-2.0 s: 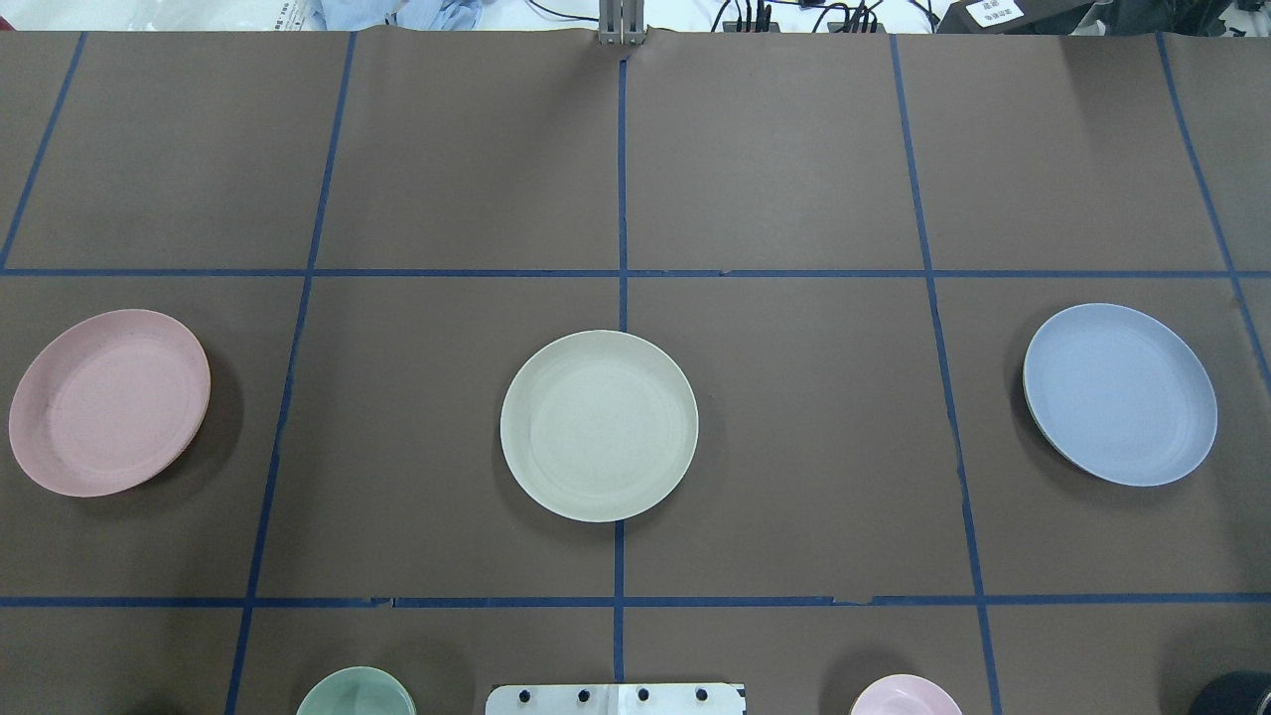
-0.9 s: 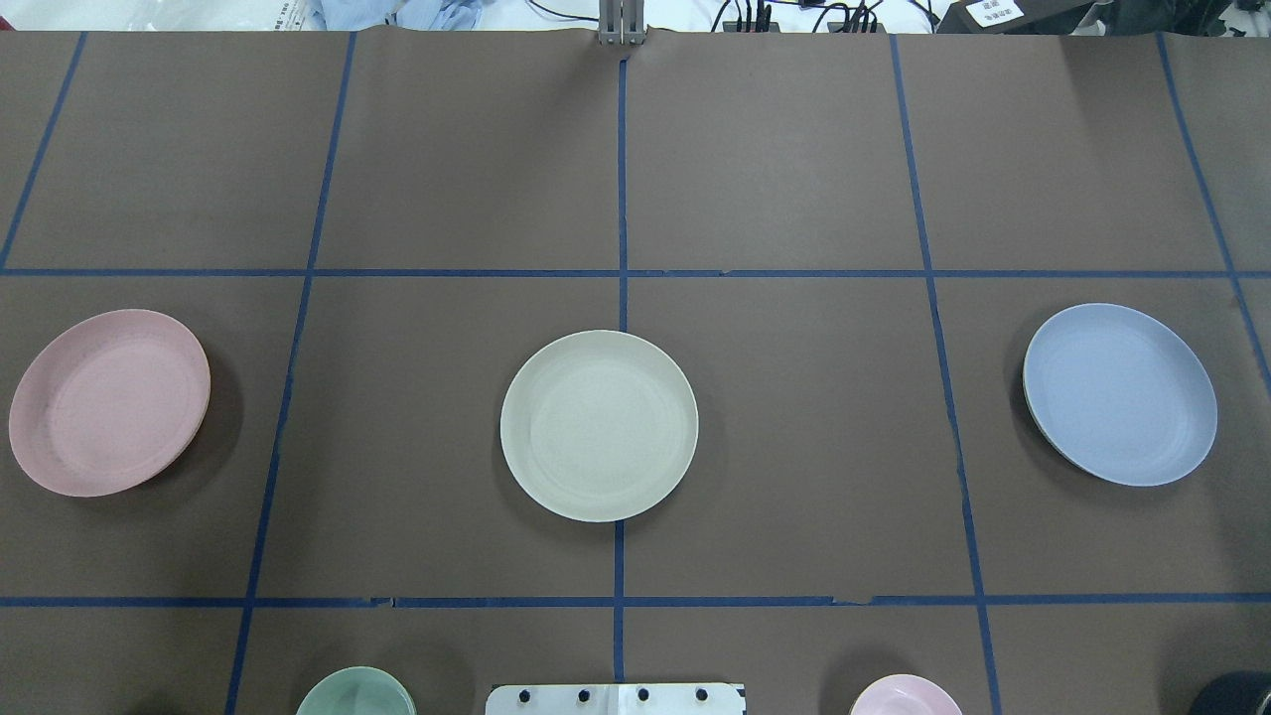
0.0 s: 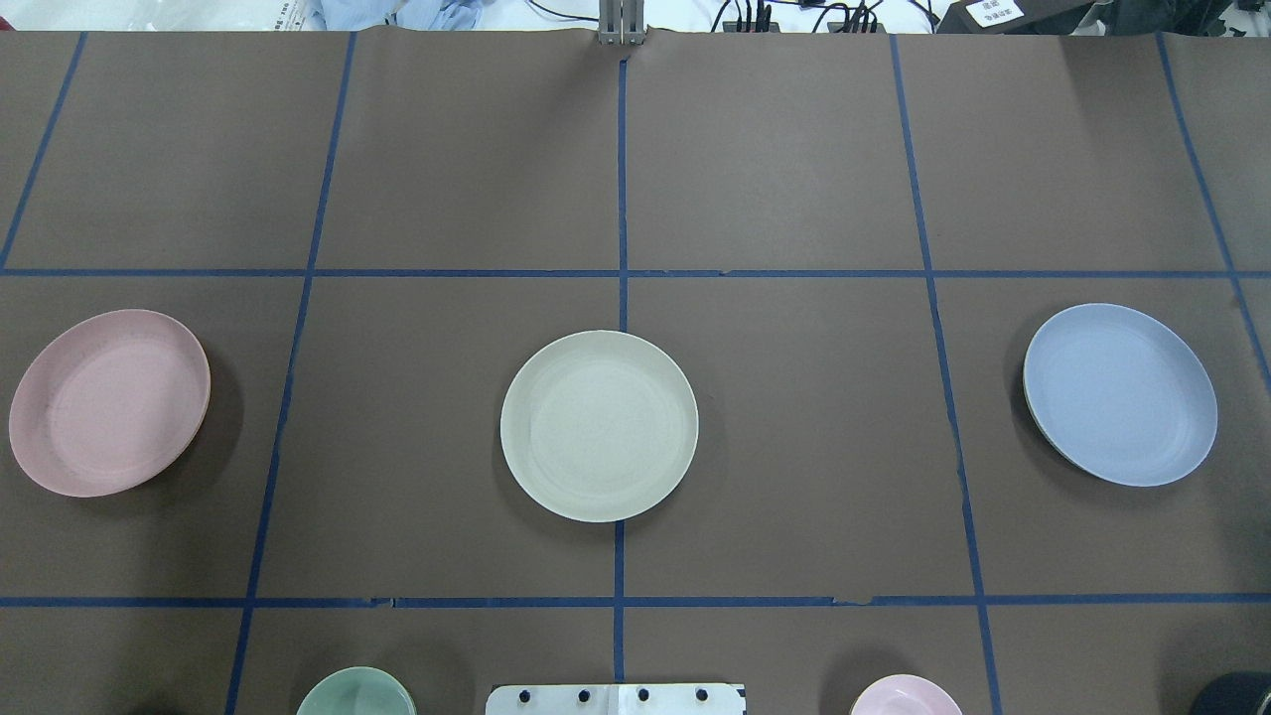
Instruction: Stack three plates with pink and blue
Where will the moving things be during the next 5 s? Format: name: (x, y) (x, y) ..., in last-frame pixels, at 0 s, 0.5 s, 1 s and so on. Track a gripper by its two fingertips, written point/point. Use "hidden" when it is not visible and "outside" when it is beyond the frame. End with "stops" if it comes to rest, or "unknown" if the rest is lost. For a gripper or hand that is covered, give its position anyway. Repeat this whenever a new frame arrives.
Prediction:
pink plate: (109, 401) (109, 401) (109, 401) (116, 404) (137, 413) (198, 395) (362, 364) (584, 409) (621, 420) (603, 410) (594, 416)
robot's left gripper: outside outside (2, 343)/(57, 362) (33, 370)/(66, 381) (69, 378)/(72, 380) (124, 351)/(127, 353) (291, 321)/(294, 321) (504, 378)/(506, 378) (531, 388)/(535, 388) (515, 377)/(518, 377) (503, 378)/(514, 379)

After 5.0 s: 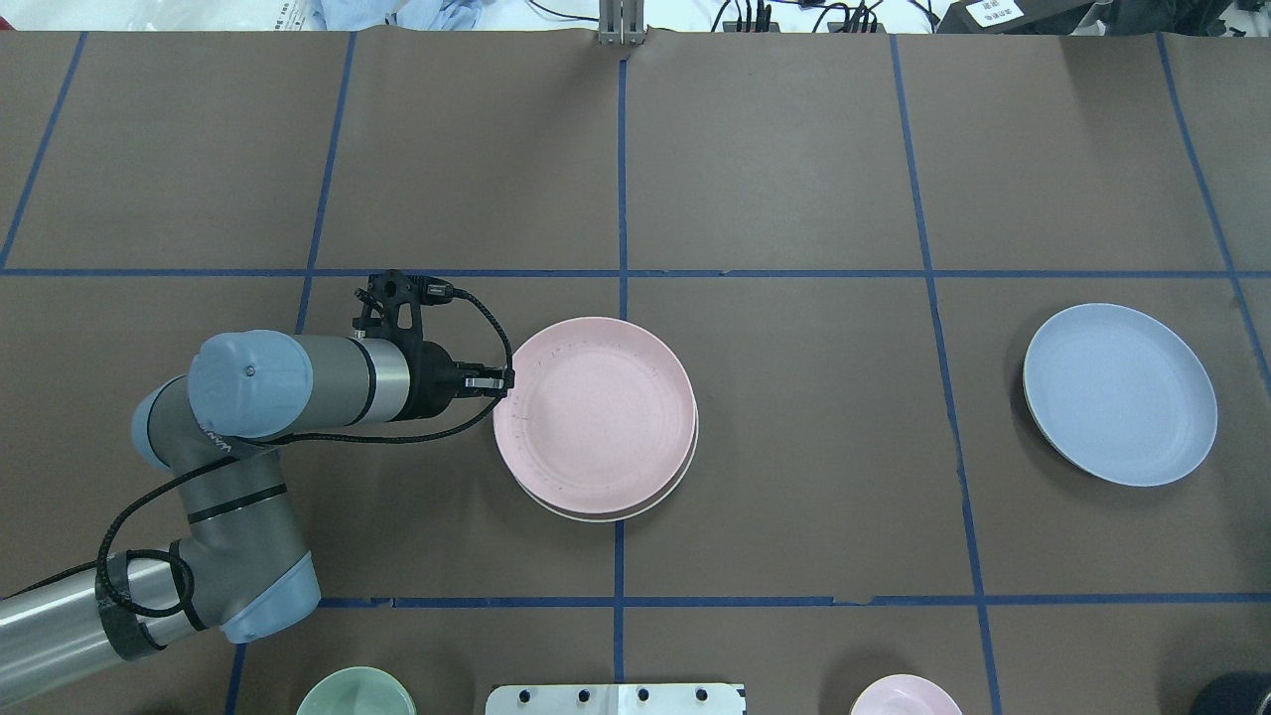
blue plate: (1120, 393) (1120, 393) (1120, 393) (1120, 393) (1120, 393) (1120, 393) (1121, 401) (1108, 410) (1027, 356) (945, 302) (807, 333)
robot's left gripper: (505, 378)/(513, 378) (448, 354)/(495, 367) (235, 280)/(282, 322) (115, 252)/(157, 306) (107, 250)/(149, 304) (106, 249)/(149, 303) (105, 250)/(147, 304) (94, 258)/(136, 312) outside/(32, 255) outside outside
robot's right gripper: outside outside outside outside (1217, 398)/outside (1189, 406)/(1243, 399) (1184, 407)/(1221, 402) (1180, 392)/(1185, 391) (1141, 347)/(1143, 346) (1035, 291)/(1038, 291) (891, 331)/(894, 331)

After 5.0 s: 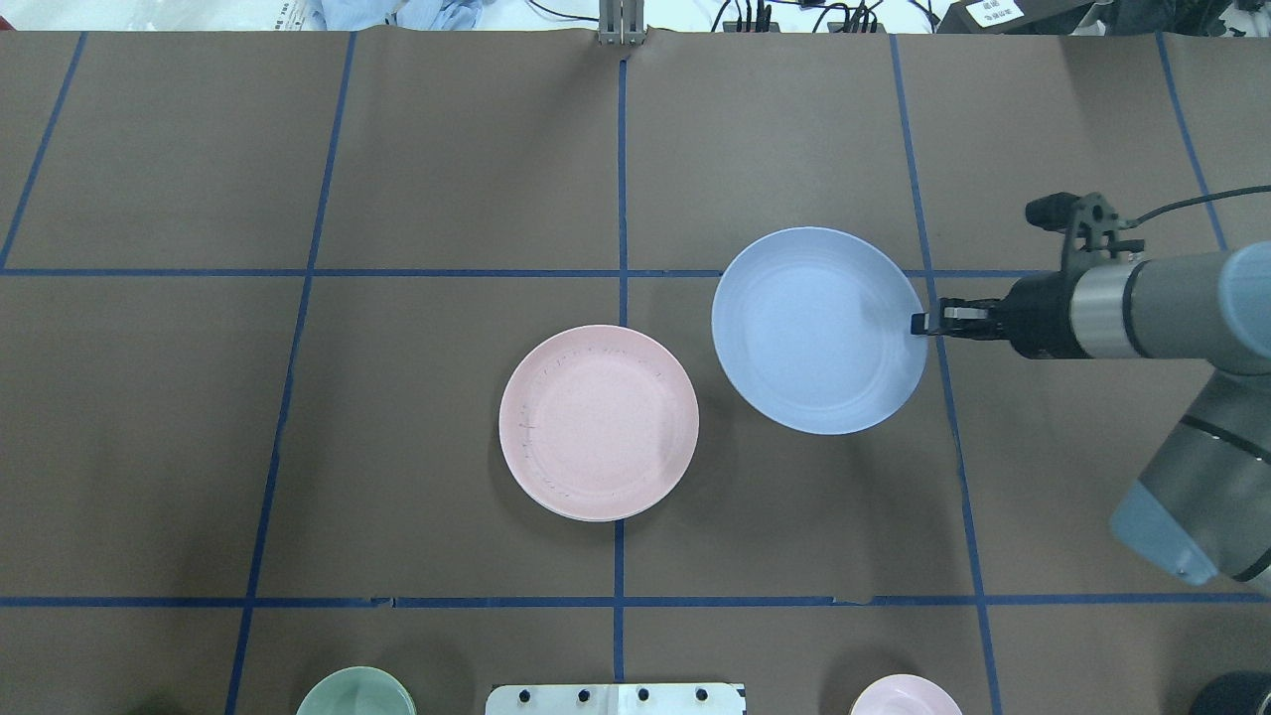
blue plate: (820, 330) (650, 375) (609, 395) (598, 421) stops
robot's right gripper: (904, 327)/(907, 327) (739, 375)/(743, 376) (699, 398)/(702, 398) (674, 397)/(706, 401) (710, 331)/(784, 343) (883, 218)/(963, 215) (1138, 165)/(1217, 146) outside outside outside outside

